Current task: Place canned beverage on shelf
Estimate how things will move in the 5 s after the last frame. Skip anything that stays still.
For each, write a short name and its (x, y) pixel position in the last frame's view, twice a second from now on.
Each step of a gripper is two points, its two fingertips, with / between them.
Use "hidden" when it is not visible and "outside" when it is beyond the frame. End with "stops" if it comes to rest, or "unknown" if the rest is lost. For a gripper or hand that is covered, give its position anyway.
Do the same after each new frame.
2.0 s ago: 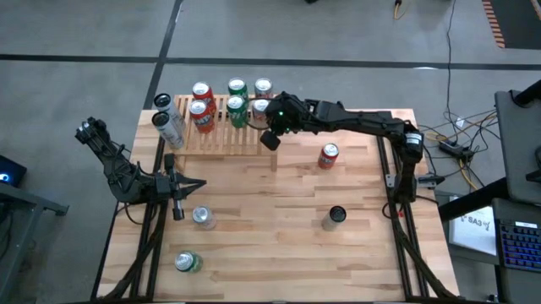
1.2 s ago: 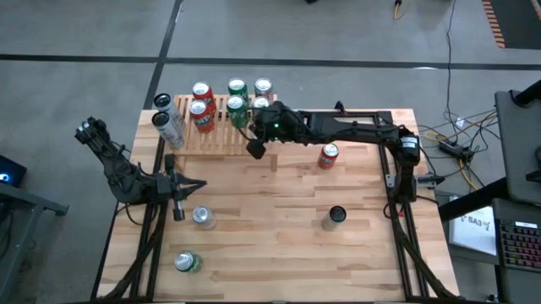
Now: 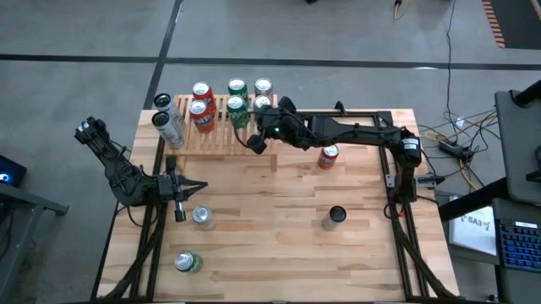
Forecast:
red soda can: (328, 156) (328, 156) (328, 156) (328, 156) (328, 156) (328, 156) (328, 156) (328, 156) (325, 154) (308, 147) (289, 156)
robot's left gripper: (207, 184)/(207, 184) (207, 184)/(207, 184) (209, 185)/(209, 185) (214, 190)/(214, 190) (214, 188)/(214, 188) (215, 188)/(215, 188) (215, 188)/(215, 188) (215, 188)/(215, 188) (215, 188)/(215, 188) (222, 185)/(222, 185) (229, 180)/(234, 192)
robot's right gripper: (256, 118)/(256, 118) (270, 154)/(270, 154) (307, 146)/(307, 146) (333, 141)/(333, 140) (339, 146)/(341, 144) (329, 151)/(341, 140) (324, 153)/(337, 140) (320, 157)/(334, 146) (320, 158)/(330, 150) (305, 153)/(313, 141) (280, 181)/(283, 165)

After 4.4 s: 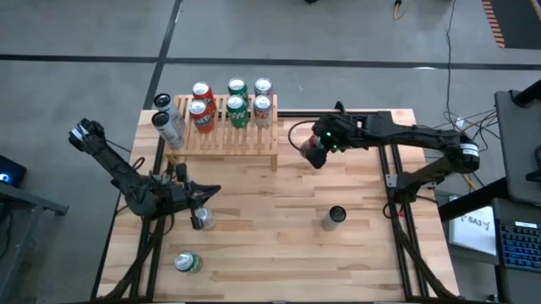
red soda can: (312, 145) (293, 154) (273, 163) (254, 171) (254, 172) (254, 173) (243, 172) (228, 171) (217, 169) (220, 164) (223, 159)
robot's left gripper: (220, 188)/(220, 188) (227, 180)/(231, 188) (236, 173)/(249, 193) (241, 171)/(253, 189) (247, 167)/(258, 184) (247, 168)/(258, 182) (242, 166)/(253, 179) (229, 163)/(237, 180) (216, 158)/(224, 176) stops
robot's right gripper: (309, 150)/(318, 139) (286, 179)/(290, 163) (261, 177)/(265, 160) (253, 179)/(257, 162) (254, 180)/(258, 163) (253, 181)/(257, 164) (248, 177)/(254, 152) (260, 170)/(266, 143) (245, 182)/(250, 154) (221, 184)/(226, 156) (213, 172)/(220, 153)

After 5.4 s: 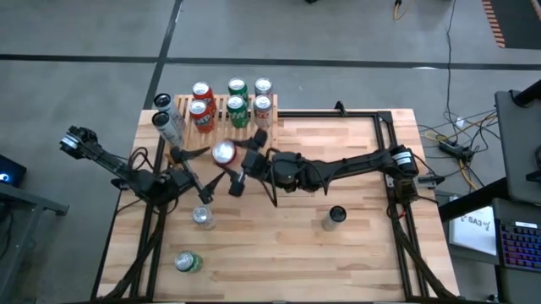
red soda can: (225, 155) (227, 131) (221, 134) (211, 135) stops
robot's left gripper: (211, 149)/(226, 172) (196, 147)/(211, 169) (183, 140)/(195, 163) (181, 137)/(193, 160) (181, 137)/(193, 160) (181, 137)/(194, 160) (181, 138)/(194, 160) (182, 139)/(195, 161) (182, 139)/(197, 161) (181, 138)/(196, 159) (179, 136)/(195, 155)
robot's right gripper: (216, 159)/(224, 141) (217, 134)/(226, 120) (211, 134)/(220, 122) (202, 135)/(211, 122) (203, 137)/(212, 124) (202, 138)/(214, 122) (201, 136)/(213, 120) (198, 126)/(211, 106) (215, 156)/(221, 139) (223, 148)/(224, 146) (225, 135)/(225, 135)

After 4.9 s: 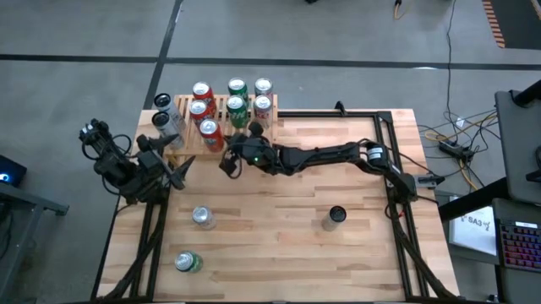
robot's left gripper: (179, 136)/(195, 156) (180, 138)/(190, 150) (182, 140)/(187, 146) (183, 141)/(187, 146) (184, 143)/(189, 148) (201, 163)/(204, 166) (217, 163)/(218, 164) (218, 151)/(219, 152) (217, 148)/(219, 149) (220, 143)/(222, 143) (218, 140)/(220, 141)
robot's right gripper: (224, 137)/(224, 137) (224, 133)/(224, 133) (222, 132)/(222, 132) (217, 134)/(217, 134) (218, 138)/(218, 137) (245, 133)/(245, 133) (271, 140)/(271, 140) (283, 133)/(283, 132) stops

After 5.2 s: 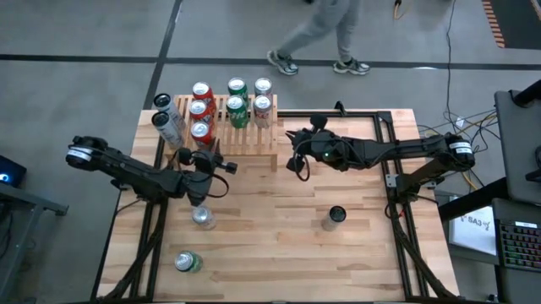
robot's left gripper: (216, 138)/(218, 139) (212, 136)/(215, 137) (213, 137)/(215, 138) (213, 138)/(215, 139) (222, 143)/(224, 144) (206, 156)/(208, 158) (202, 161)/(204, 163) (205, 155)/(207, 156) (213, 148)/(215, 149) (212, 144)/(214, 145) (210, 143)/(212, 143)
robot's right gripper: (286, 133)/(286, 133) (286, 134)/(286, 134) (286, 134)/(286, 134) (286, 134)/(286, 134) (282, 137)/(282, 137) (266, 148)/(266, 148) stops

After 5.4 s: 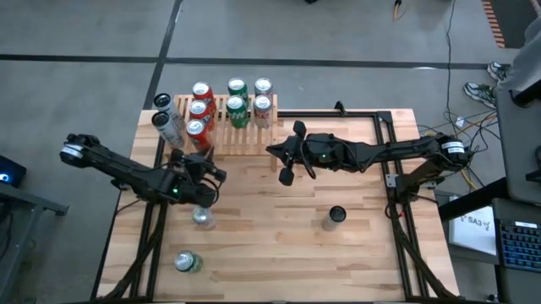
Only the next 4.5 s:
robot's left gripper: (211, 145)/(213, 146) (209, 152)/(211, 153) (190, 146)/(192, 148) (181, 138)/(182, 140) stops
robot's right gripper: (266, 149)/(266, 149) (263, 146)/(263, 145) (254, 145)/(254, 145) (225, 138)/(225, 137) (206, 130)/(206, 130) (203, 125)/(203, 125) (200, 129)/(201, 129) (196, 129)/(197, 129) (202, 126)/(202, 126) (201, 124)/(201, 124)

